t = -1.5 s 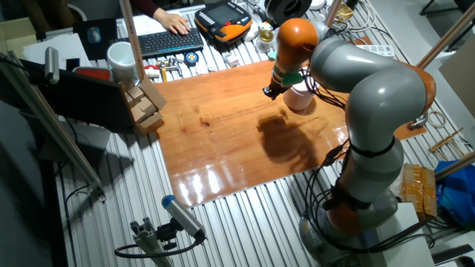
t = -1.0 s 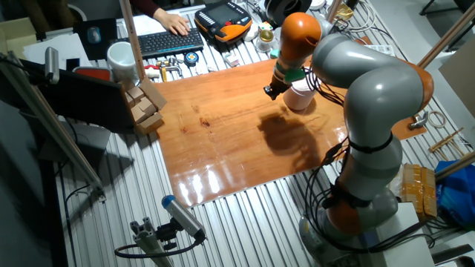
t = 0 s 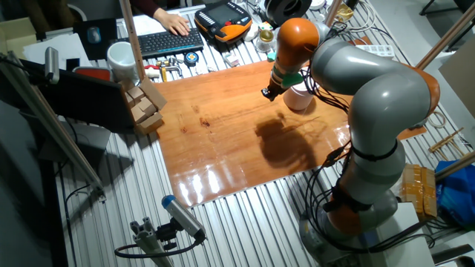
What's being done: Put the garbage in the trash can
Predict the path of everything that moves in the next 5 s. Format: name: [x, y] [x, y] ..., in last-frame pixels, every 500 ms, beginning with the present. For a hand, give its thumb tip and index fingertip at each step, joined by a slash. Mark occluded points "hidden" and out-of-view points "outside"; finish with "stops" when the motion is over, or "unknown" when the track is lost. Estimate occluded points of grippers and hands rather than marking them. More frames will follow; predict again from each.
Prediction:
human hand: [188, 22]/[190, 31] [188, 22]/[190, 31] [188, 22]/[191, 31] [189, 22]/[191, 31] [189, 22]/[191, 31] [189, 22]/[191, 31] [189, 22]/[191, 31] [171, 11]/[168, 19] [142, 22]/[137, 28] [112, 32]/[106, 36] [100, 36]/[94, 39]

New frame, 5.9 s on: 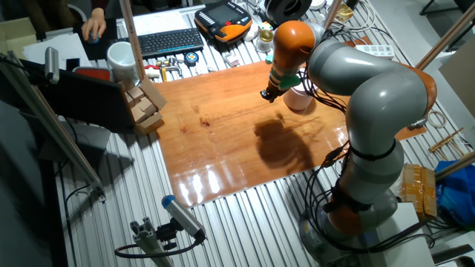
human hand: [100, 36]/[94, 39] [100, 36]/[94, 39] [99, 34]/[93, 36] [101, 36]/[94, 39] [112, 35]/[104, 38] [158, 28]/[157, 34] [186, 24]/[189, 31] stops

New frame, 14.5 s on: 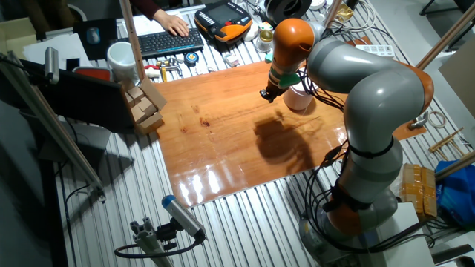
human hand: [186, 24]/[189, 32] [186, 24]/[189, 32] [186, 24]/[189, 32] [186, 24]/[189, 32] [186, 24]/[189, 32] [186, 24]/[189, 32] [186, 24]/[189, 32] [185, 24]/[187, 33] [180, 16]/[182, 21] [186, 24]/[189, 32] [186, 24]/[189, 32]

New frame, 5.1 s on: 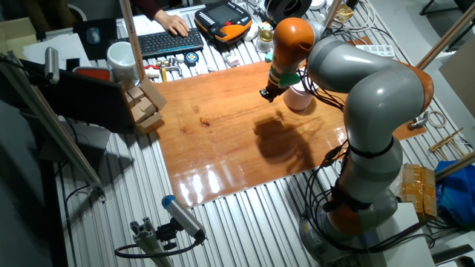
human hand: [186, 24]/[189, 32] [186, 24]/[189, 32] [186, 24]/[189, 32] [186, 24]/[189, 32] [186, 24]/[189, 32] [186, 24]/[189, 32] [185, 22]/[187, 30] [184, 20]/[182, 27] stops

